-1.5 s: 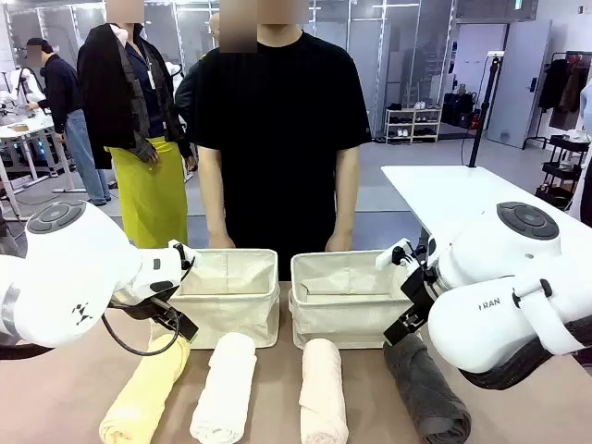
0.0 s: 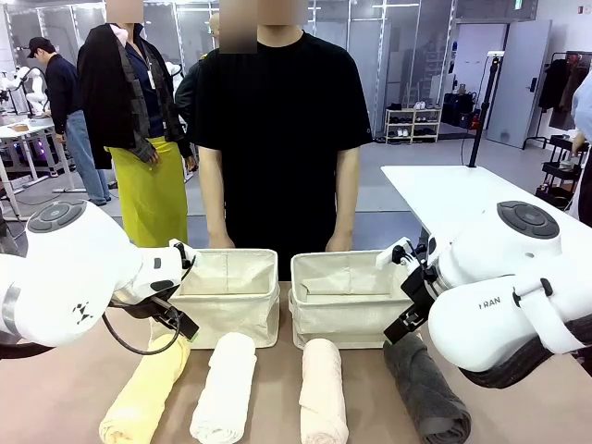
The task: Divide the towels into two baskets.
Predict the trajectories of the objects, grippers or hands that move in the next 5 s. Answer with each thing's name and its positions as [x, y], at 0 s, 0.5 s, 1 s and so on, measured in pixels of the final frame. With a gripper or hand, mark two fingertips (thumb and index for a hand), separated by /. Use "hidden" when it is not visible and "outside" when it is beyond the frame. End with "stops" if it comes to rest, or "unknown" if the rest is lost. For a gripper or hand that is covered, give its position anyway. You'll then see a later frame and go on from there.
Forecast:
hand on the left: [233, 257]/[226, 269] [233, 257]/[226, 269] [233, 257]/[226, 269] [233, 257]/[226, 269] [233, 257]/[226, 269] [233, 257]/[226, 269] [233, 257]/[226, 269] [233, 257]/[226, 269] [235, 257]/[228, 269] [240, 256]/[232, 268] [245, 257]/[238, 269]
hand on the right: [327, 258]/[335, 270] [327, 258]/[335, 270] [327, 258]/[335, 270] [327, 258]/[335, 270] [327, 258]/[335, 270] [327, 258]/[335, 270] [327, 258]/[335, 270] [328, 258]/[336, 270] [332, 251]/[340, 263] [350, 222]/[354, 238] [354, 229]/[361, 247]
robot's left gripper: [192, 339]/[162, 319] [195, 309]/[164, 290] [167, 289]/[143, 285] [101, 273]/[93, 295] outside outside stops
robot's right gripper: [419, 317]/[389, 338] [421, 285]/[390, 305] [432, 290]/[403, 297] [476, 290]/[461, 272] outside/[590, 263] outside stops

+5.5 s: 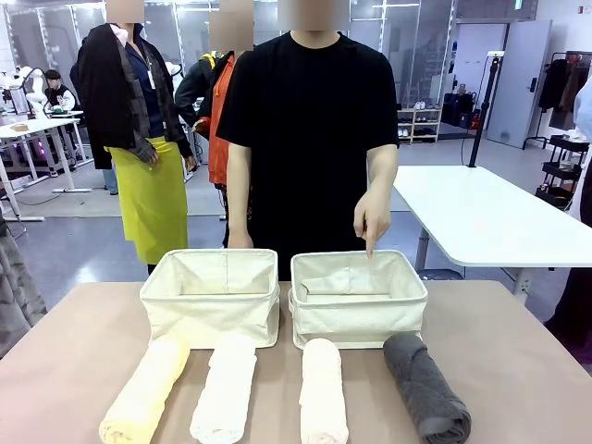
dark gray rolled towel: [426, 388] [426, 388] [426, 388] [426, 388] [426, 388] [426, 388] [426, 388] [427, 388] [428, 388] [431, 374] [428, 318]
hand on the left: [251, 257]/[243, 269] [245, 256]/[238, 268] [239, 255]/[232, 267] [235, 254]/[228, 266] stops
hand on the right: [359, 236]/[369, 257] [352, 234]/[363, 256] [346, 232]/[357, 254] [341, 231]/[352, 253] [340, 232]/[352, 255] stops
robot's right gripper: outside outside [529, 305]/[493, 281] [479, 333]/[436, 326] [453, 359]/[409, 359] [446, 379]/[403, 384] [440, 392]/[406, 396] [431, 394]/[412, 397] [430, 393]/[413, 396] [433, 385]/[417, 390] [432, 316]/[422, 326]

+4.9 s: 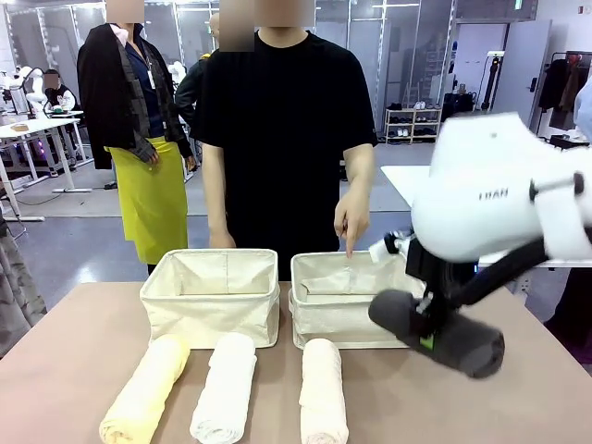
dark gray rolled towel: [437, 333] [394, 256] [358, 244] [357, 253] [356, 263] [355, 267] [356, 290] stops
hand on the right: [339, 235]/[349, 258] [338, 233]/[349, 256] [339, 229]/[347, 251] [341, 241]/[348, 258] [336, 253]/[343, 266] [334, 258]/[341, 270] stops
robot's right gripper: [437, 335]/[426, 345] [396, 257]/[392, 268] [362, 247]/[361, 256] [362, 249]/[362, 259] [358, 267]/[361, 276] [353, 262]/[361, 279] [352, 260]/[360, 280] [352, 257]/[360, 278] [351, 257]/[360, 278] [351, 257]/[360, 278] [364, 245]/[362, 264]

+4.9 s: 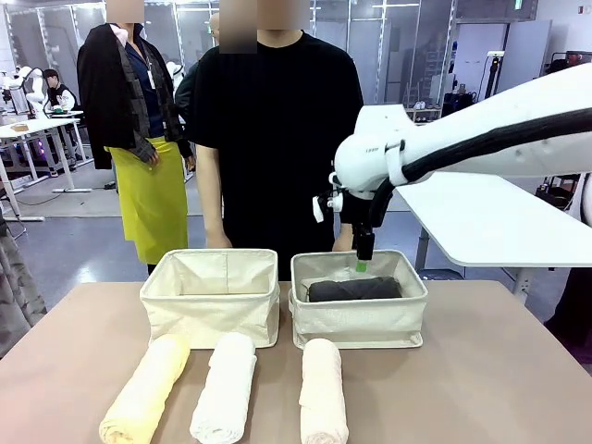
hand on the left: [231, 257]/[224, 269] [232, 257]/[225, 269] [232, 257]/[225, 269] [233, 257]/[226, 269] [239, 255]/[231, 267] [243, 255]/[235, 267] [247, 255]/[238, 267] [237, 254]/[229, 266] [227, 253]/[219, 265] stops
hand on the right: [333, 258]/[340, 270] [334, 258]/[341, 270] [334, 258]/[341, 270] [335, 258]/[342, 270] [334, 253]/[342, 265] [341, 244]/[351, 262] [345, 236]/[358, 260] [339, 234]/[351, 257] [333, 233]/[346, 256] [330, 234]/[343, 257] [330, 236]/[342, 259]
robot's right gripper: [358, 248]/[360, 268] [408, 247]/[400, 261] [507, 272]/[512, 261] outside outside outside outside [580, 348]/[589, 314] [470, 344]/[451, 312] [380, 349]/[345, 327] [361, 370]/[316, 363]

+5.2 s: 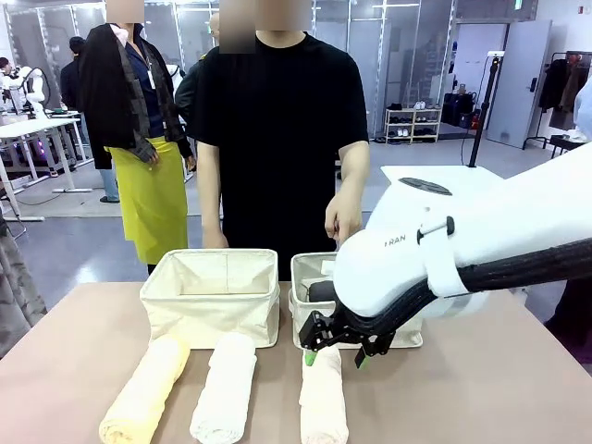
pale pink rolled towel: [323, 394] [323, 394] [323, 394] [318, 394] [319, 394] [339, 362] [360, 311] [363, 301] [360, 287] [361, 264] [357, 270]
hand on the right: [330, 237]/[342, 260] [331, 238]/[343, 261] [330, 239]/[342, 262] [331, 239]/[343, 262] [332, 239]/[344, 262] [332, 239]/[344, 262] [332, 239]/[344, 262] [332, 239]/[344, 262] [332, 242]/[343, 263] [333, 251]/[342, 266] [332, 255]/[340, 268]
robot's right gripper: [355, 368]/[309, 363] [348, 376]/[301, 372] [346, 391]/[299, 388] [326, 402]/[298, 400] [318, 401]/[306, 401] [335, 370]/[319, 376] [360, 308]/[353, 319] [360, 308]/[352, 319] [357, 298]/[352, 309] [359, 266]/[360, 276] [352, 276]/[354, 286]

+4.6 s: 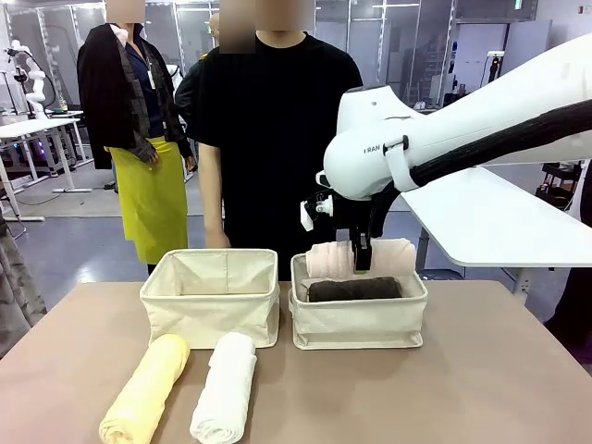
pale pink rolled towel: [361, 259] [357, 273] [352, 288] hidden hidden hidden hidden hidden hidden hidden hidden
robot's right gripper: [357, 266]/[359, 275] [352, 276]/[354, 289] [350, 274]/[353, 293] [354, 265]/[357, 288] [351, 269]/[354, 292] [351, 269]/[354, 292] [361, 257]/[361, 280] [433, 273]/[432, 278] [583, 320]/[590, 297] outside outside

